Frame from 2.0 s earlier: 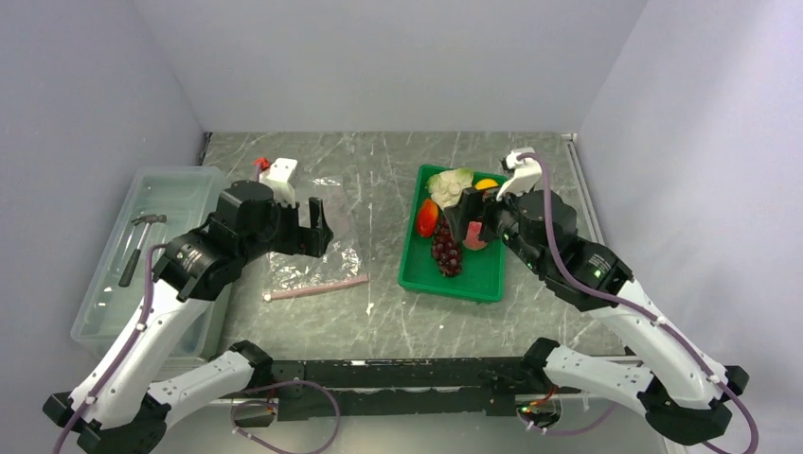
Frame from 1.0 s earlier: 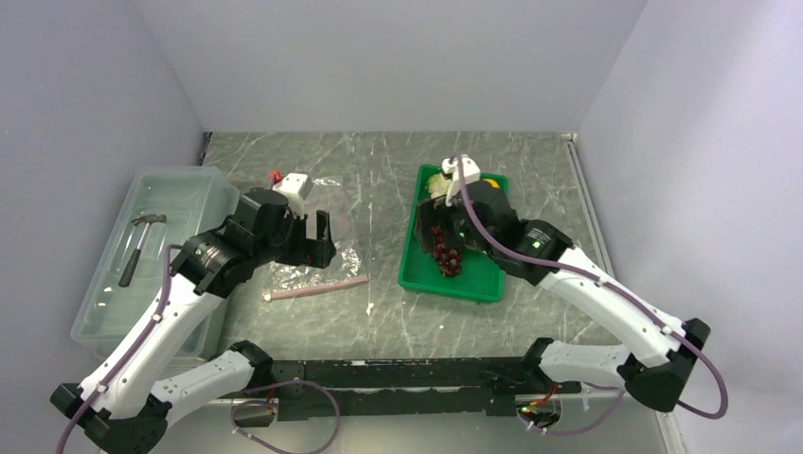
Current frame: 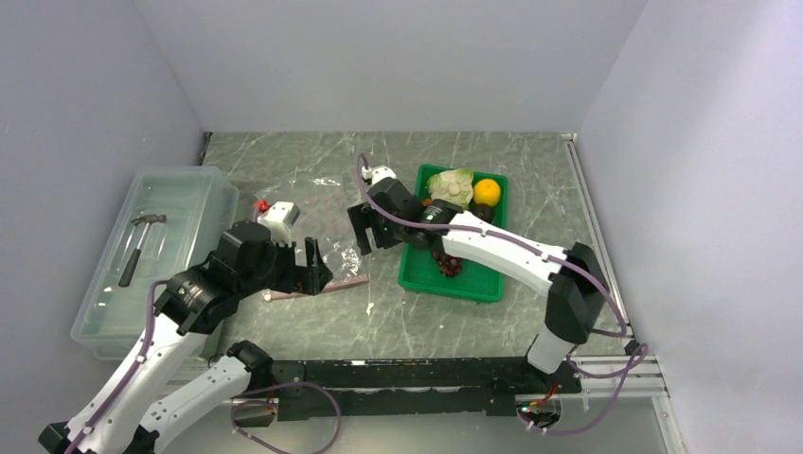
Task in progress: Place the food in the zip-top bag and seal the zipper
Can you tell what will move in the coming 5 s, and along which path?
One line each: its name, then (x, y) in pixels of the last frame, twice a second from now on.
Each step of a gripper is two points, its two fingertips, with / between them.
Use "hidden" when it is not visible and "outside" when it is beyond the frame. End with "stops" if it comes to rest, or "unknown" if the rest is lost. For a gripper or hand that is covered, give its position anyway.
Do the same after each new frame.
clear zip-top bag with pink zipper: (314, 237) (314, 237) (313, 237) (313, 237) (312, 237) (311, 238) (316, 234) (332, 224) (348, 219) (364, 216) (370, 211)
robot's left gripper: (296, 269)/(331, 275) (296, 267)/(330, 275) (296, 266)/(330, 275) (296, 266)/(329, 275) (296, 266)/(329, 275) (296, 266)/(330, 274) (299, 267)/(333, 275) (312, 265)/(345, 274) (322, 260)/(353, 268) (338, 265)/(369, 277) (338, 263)/(365, 275)
robot's right gripper: (359, 243)/(390, 231) (351, 254)/(376, 245) (350, 259)/(369, 253) (351, 261)/(367, 257) (347, 261)/(357, 259) (356, 263)/(356, 263) (358, 253)/(358, 253) (367, 235)/(367, 235) (380, 229)/(380, 229) (396, 228)/(396, 228) (399, 226)/(399, 226)

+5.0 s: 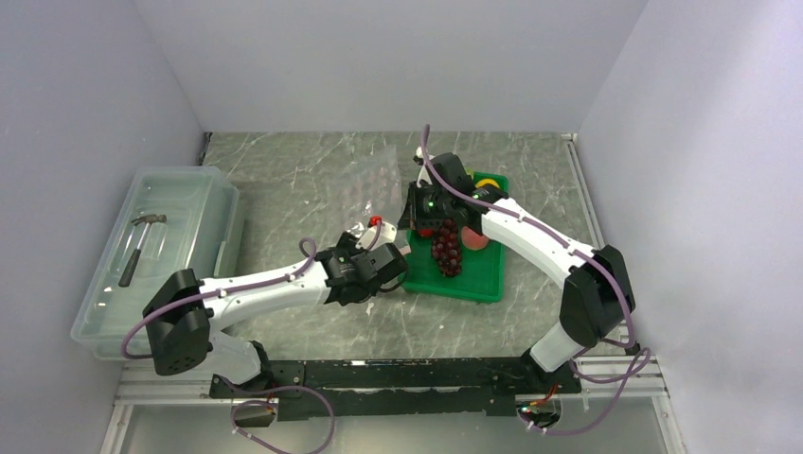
clear zip-top bag with pink zipper: (370, 211) (372, 209) (378, 211) (381, 211) (385, 212) (389, 213) (391, 213) (387, 212) (381, 207) (380, 201) (382, 208)
robot's left gripper: (338, 262)/(365, 274) (341, 261)/(366, 271) (342, 259)/(363, 267) (346, 253)/(364, 260) (352, 252)/(370, 260) (356, 249)/(366, 254) (360, 247)/(360, 247) (353, 248)/(353, 248) (343, 250)/(343, 250) (368, 245)/(368, 245) (380, 252)/(380, 252)
robot's right gripper: (399, 226)/(399, 226) (399, 226)/(399, 226) (398, 226)/(398, 226) (398, 225)/(398, 225) (398, 228)/(398, 228) (400, 229)/(400, 229) (401, 229)/(401, 229) (399, 227)/(411, 227) (406, 217)/(424, 217) (401, 241)/(420, 239) (401, 237)/(420, 237)

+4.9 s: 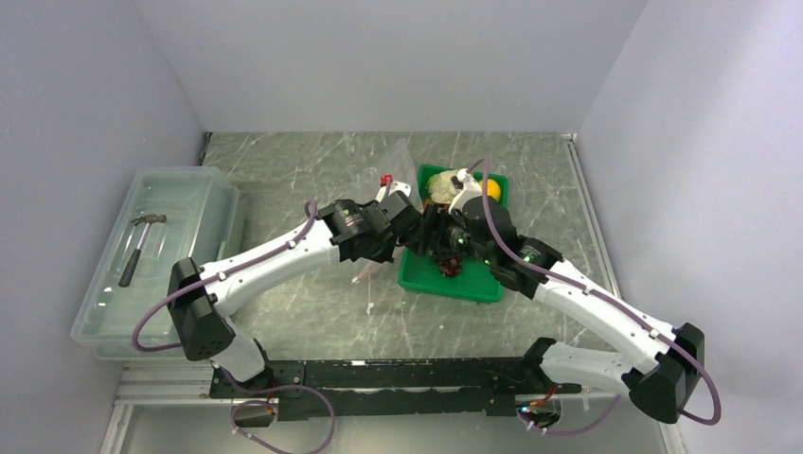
clear zip-top bag with pink zipper: (381, 207) (383, 211) (383, 215) (382, 217) (380, 218) (380, 219) (379, 219) (376, 221) (373, 223) (352, 224) (329, 231)
robot's left gripper: (378, 251)/(378, 251) (383, 256)/(383, 256) (386, 257)/(386, 257) (380, 251)/(391, 254) (379, 253)/(397, 259) (376, 250)/(397, 256) (367, 250)/(387, 256) (364, 247)/(384, 251) (369, 236)/(372, 237) (353, 214)/(353, 214) (322, 225)/(322, 225)
robot's right gripper: (401, 238)/(421, 238) (401, 239)/(415, 239) (405, 239)/(408, 239) (407, 241)/(407, 241) (404, 235)/(404, 235) (403, 235)/(403, 235) (400, 236)/(400, 236) (396, 239)/(396, 239) (395, 240)/(395, 240) (391, 243)/(391, 243) (371, 244)/(371, 244)

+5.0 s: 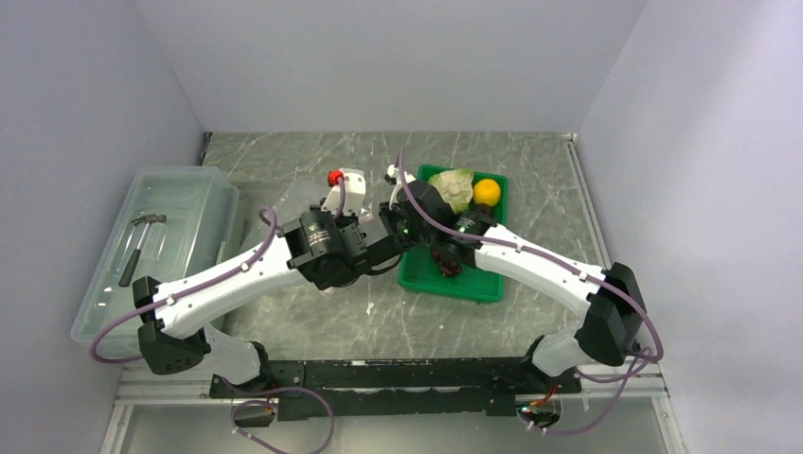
pink peach: hidden hidden (474, 236) hidden hidden (474, 236) (474, 236) (474, 236) (474, 236) (475, 233) (482, 216)
robot's right gripper: (370, 244)/(370, 244) (371, 252)/(371, 252) (378, 256)/(378, 256) (388, 257)/(402, 254) (397, 241)/(418, 237) (440, 221)/(468, 221) (459, 233)/(492, 235) (463, 233)/(495, 237) (462, 233)/(492, 237) (466, 234)/(488, 236) (474, 211)/(498, 215)

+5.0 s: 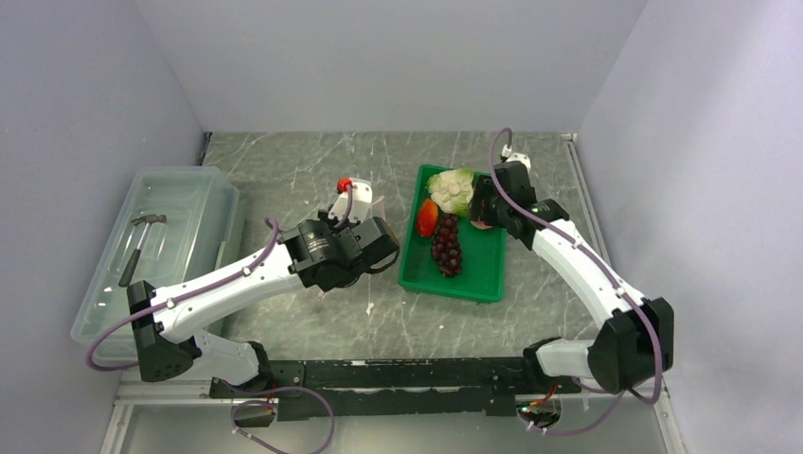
pink peach: (483, 216) (452, 213) (420, 216) (398, 221) hidden (370, 260) hidden hidden hidden hidden hidden
robot's left gripper: (329, 234)/(329, 234) (330, 233)/(330, 233) (336, 236)/(336, 236) (345, 235)/(345, 235) (350, 238)/(350, 238) (348, 234)/(348, 234) (346, 233)/(346, 233) (345, 232)/(345, 232) (345, 232)/(345, 232) (341, 233)/(341, 233) (337, 234)/(337, 234)
robot's right gripper: (474, 211)/(498, 216) (445, 213)/(468, 213) (410, 214)/(426, 209) (386, 226)/(402, 220) (373, 237)/(390, 232) (359, 256)/(377, 249) (359, 255)/(383, 245) (390, 241)/(418, 232) (422, 221)/(458, 216) (454, 210)/(489, 209) (468, 211)/(501, 212)

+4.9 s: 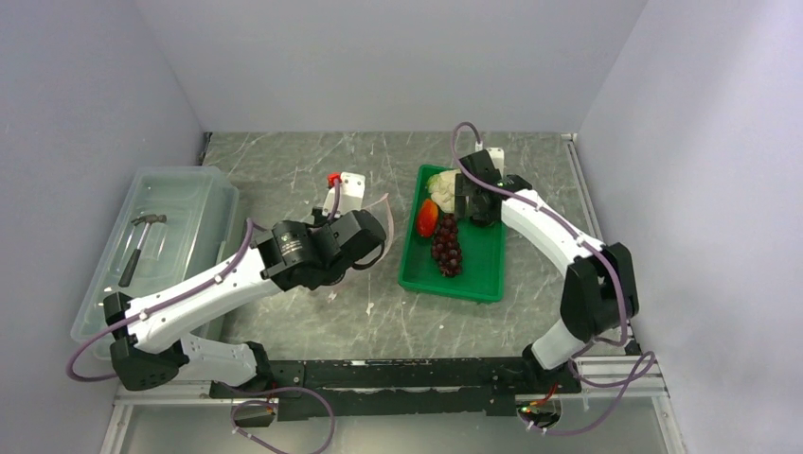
pink peach: hidden (325, 272) (325, 272) (327, 272) (329, 272) (329, 272) (330, 272) (331, 272) (331, 271) (322, 275) (308, 282)
yellow-orange round fruit: hidden (487, 192) (487, 192) (485, 194) (485, 196) (489, 190) (484, 181) (449, 195) (412, 216) (389, 227) (376, 237)
robot's right gripper: (467, 212)/(501, 213) (472, 189)/(503, 191) (474, 182)/(503, 186) (474, 188)/(502, 191) (476, 191)/(498, 194) (481, 187)/(505, 190) (480, 176)/(505, 180) (443, 191)/(465, 190) (407, 220)/(422, 213) (382, 228)/(397, 221) (367, 238)/(387, 232)

